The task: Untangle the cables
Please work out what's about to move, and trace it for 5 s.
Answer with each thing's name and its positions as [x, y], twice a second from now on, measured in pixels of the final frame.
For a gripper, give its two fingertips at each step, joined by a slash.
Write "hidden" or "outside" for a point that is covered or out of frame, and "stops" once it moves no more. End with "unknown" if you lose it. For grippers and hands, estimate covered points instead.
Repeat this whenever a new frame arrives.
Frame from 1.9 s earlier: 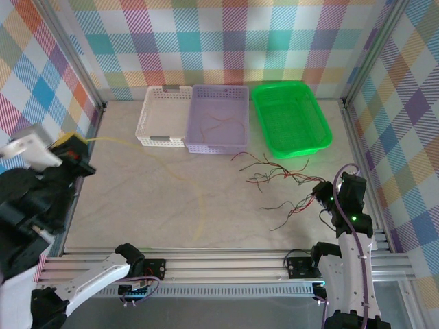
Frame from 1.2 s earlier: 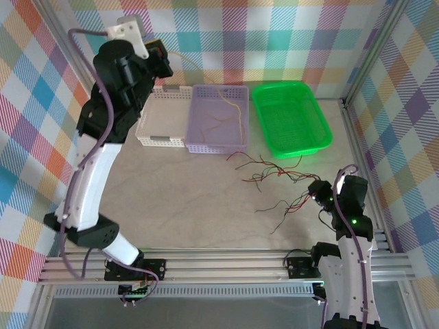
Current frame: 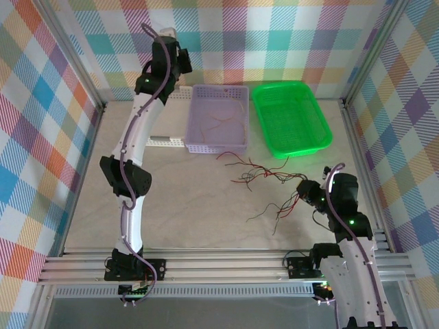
yellow cable: [223, 95] [230, 113] [225, 117] [220, 121] stops
red cable: [270, 175] [268, 176] [266, 176] [265, 176] [264, 176] [261, 176] [257, 173] [255, 173] [246, 176] [219, 170] [188, 161]
red cable: [288, 181] [285, 182] [283, 182] [281, 181] [280, 181] [276, 180] [270, 177] [268, 177] [265, 177] [270, 180] [277, 184]
red cable: [278, 187] [275, 188] [273, 188] [272, 188] [271, 188] [268, 186] [263, 184] [261, 184] [262, 184] [266, 188] [271, 192]
bundle of black cables: [272, 188] [270, 189] [268, 190] [266, 190] [265, 190] [262, 189] [257, 187] [256, 188] [257, 188] [259, 190] [262, 193]
robot's left gripper: [180, 55]/[180, 55] [205, 91]/[205, 91] [212, 121]/[212, 121] [214, 127]/[216, 128] [210, 129]/[223, 131] [219, 109]/[240, 107] [234, 163]/[252, 163] [244, 171]/[252, 172] [246, 170]/[246, 170] [223, 160]/[223, 160] [166, 140]/[166, 140]
robot's right gripper: [298, 184]/[299, 184] [295, 185]/[296, 185] [292, 184]/[292, 184] [290, 183]/[291, 183] [290, 182]/[291, 182] [285, 180]/[286, 180] [279, 175]/[279, 176] [278, 176]/[278, 177] [280, 178]/[280, 178] [283, 186]/[284, 186] [300, 190]/[301, 191]

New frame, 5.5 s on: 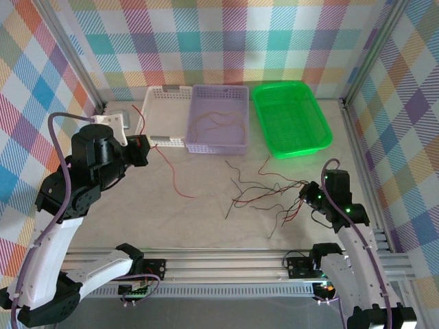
red cable: [158, 152] [176, 125] [213, 83] [245, 72] [273, 72] [288, 90] [288, 112] [289, 125] [286, 128] [283, 129] [281, 130]
red cable: [284, 188] [283, 189] [280, 189] [277, 189] [275, 190] [272, 189] stops
bundle of black cables: [265, 196] [264, 196] [263, 196] [262, 196] [260, 198] stops
robot's left gripper: [146, 138]/[146, 138] [158, 111]/[158, 110] [199, 61]/[199, 61] [237, 49]/[237, 49] [263, 55]/[263, 55] [283, 76]/[283, 76] [285, 99]/[285, 99] [288, 118]/[288, 118] [289, 126]/[290, 126] [282, 128]/[298, 135] [277, 115]/[296, 120]
robot's right gripper: [304, 190]/[304, 191] [302, 191]/[303, 192] [300, 192]/[301, 192] [297, 191]/[298, 192] [295, 191]/[296, 192] [294, 192]/[294, 192] stops

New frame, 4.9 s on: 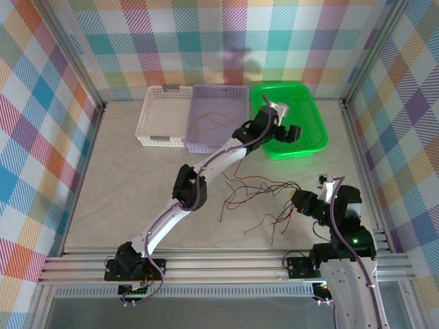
red cable: [269, 189] [269, 188] [268, 183] [266, 179] [262, 177] [259, 180] [256, 176] [253, 163] [263, 135] [272, 107] [281, 88]
red cable: [268, 197] [269, 197] [268, 194] [266, 190] [264, 189] [264, 189] [261, 192] [256, 196] [260, 196] [263, 196] [266, 196]
bundle of black cables: [257, 199] [258, 199] [257, 196] [254, 194] [252, 193] [251, 193] [250, 195] [250, 200] [249, 197] [247, 193] [246, 191]
robot's left gripper: [278, 122]/[297, 128] [277, 87]/[296, 89] [268, 110]/[287, 108] [247, 146]/[264, 149] [253, 168]/[267, 175] [255, 175]/[261, 179] [255, 172]/[255, 172] [247, 158]/[247, 158] [242, 120]/[243, 121] [255, 101]/[256, 101] [277, 84]/[278, 84]
robot's right gripper: [291, 192]/[292, 193] [292, 191]/[293, 191] [291, 188]/[291, 189] [286, 179]/[286, 180] [282, 178]/[282, 179] [282, 178]/[282, 178] [280, 177]/[281, 178] [281, 174]/[287, 178] [285, 175]/[295, 180] [286, 170]/[296, 173] [300, 170]/[311, 172]

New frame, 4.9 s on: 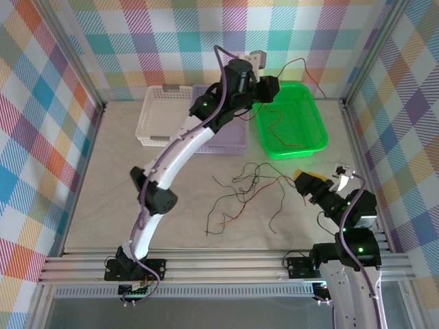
red cable: [280, 84] [283, 102] [281, 110] [280, 116] [279, 123] stops
robot's left gripper: [275, 81]/[276, 81] [282, 98]/[283, 97] [280, 100]/[280, 100] [276, 113]/[276, 112] [276, 116]/[279, 114] [272, 116]/[289, 108] [262, 80]/[286, 72] [220, 106]/[246, 103] [180, 129]/[208, 125] [157, 147]/[186, 143] [155, 150]/[184, 147]
robot's right gripper: [297, 170]/[307, 173] [303, 177]/[314, 179] [298, 185]/[308, 187] [295, 189]/[305, 191] [296, 189]/[305, 191] [296, 190]/[306, 193] [293, 180]/[303, 188] [283, 145]/[293, 153] [275, 137]/[285, 142] [271, 138]/[278, 141] [279, 134]/[279, 134]

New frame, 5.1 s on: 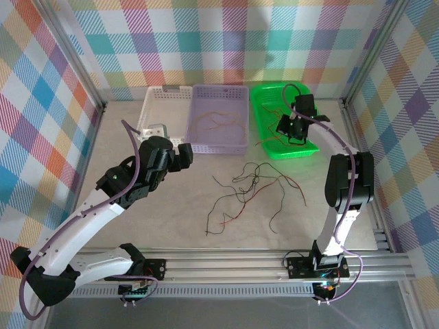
red cable: [266, 196] [266, 196] [266, 196] [266, 196] [266, 196] [266, 196] [266, 196] [266, 196] [268, 196] [262, 189] [256, 183]
robot's left gripper: [155, 151]/[184, 147] [156, 151]/[184, 148] [157, 152]/[185, 149] [158, 152]/[187, 149] [162, 156]/[190, 154] [165, 161]/[192, 159] [165, 163]/[192, 161] [165, 164]/[193, 162] [166, 165]/[194, 163] [167, 166]/[194, 164] [169, 167]/[196, 166]
robot's right gripper: [281, 129]/[282, 129] [292, 123]/[293, 123] [291, 127]/[295, 128] [291, 115]/[302, 119] [253, 179]/[264, 180] [254, 194]/[264, 195] [256, 191]/[266, 193] [258, 190]/[266, 192] [259, 190]/[266, 192] [263, 191]/[265, 191] [259, 170]/[260, 170]

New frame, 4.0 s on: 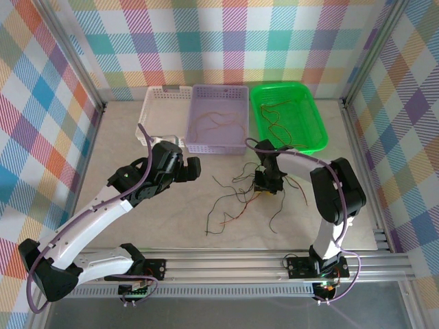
red cable: [268, 196] [262, 189] [256, 183] [250, 176] [243, 162] [242, 152] [242, 150] [241, 149] [241, 148] [241, 147] [247, 145]
bundle of black cables: [246, 191] [244, 189] [243, 187] [241, 185] [232, 185] [231, 187] stops
robot's left gripper: [167, 165]/[194, 163] [167, 166]/[194, 165] [170, 167]/[196, 166] [178, 171]/[204, 169] [190, 177]/[213, 174] [205, 181]/[225, 177] [218, 185]/[235, 186] [225, 186]/[237, 189] [230, 185]/[234, 187] [231, 189]/[231, 189] [230, 186]/[230, 186]
robot's right gripper: [259, 190]/[266, 192] [263, 191]/[264, 191] [259, 170]/[260, 170] [252, 162]/[252, 162] [243, 153]/[243, 153] [241, 149]/[241, 149] stops

